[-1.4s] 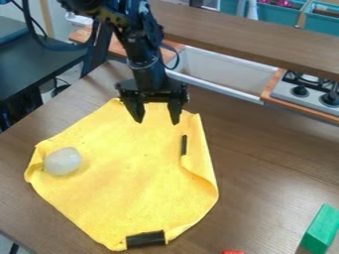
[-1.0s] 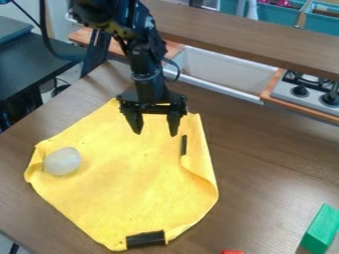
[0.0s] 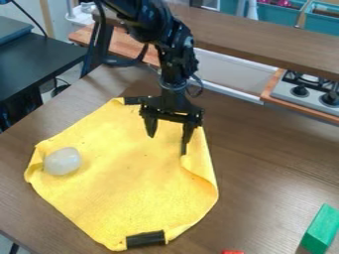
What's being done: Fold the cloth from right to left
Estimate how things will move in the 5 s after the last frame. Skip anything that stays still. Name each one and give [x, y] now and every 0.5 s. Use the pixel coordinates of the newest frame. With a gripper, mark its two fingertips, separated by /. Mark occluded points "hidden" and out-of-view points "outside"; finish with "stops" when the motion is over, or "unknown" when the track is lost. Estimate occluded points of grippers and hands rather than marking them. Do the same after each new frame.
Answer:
yellow cloth: [127, 172] [127, 172] [129, 172] [129, 172] [129, 172] [127, 173] [124, 175] [120, 176] [113, 178] [107, 174] [100, 171]
black robot gripper: [151, 137]/[185, 143] [158, 140]/[191, 148] [164, 144]/[197, 153] [168, 148]/[199, 156] [183, 152]/[196, 156] [177, 148]/[186, 151] [170, 144]/[177, 145] [149, 145]/[154, 145] [117, 149]/[122, 148] [89, 144]/[95, 143] [65, 141]/[71, 140]

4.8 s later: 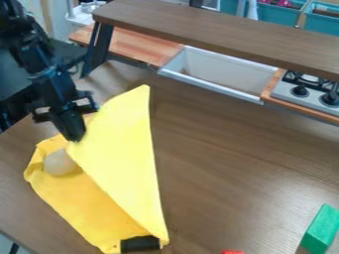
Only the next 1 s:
yellow cloth: [103, 171] [96, 172] [89, 172]
black robot gripper: [73, 141]/[79, 140] [54, 142]/[60, 141] [35, 143]/[41, 142]

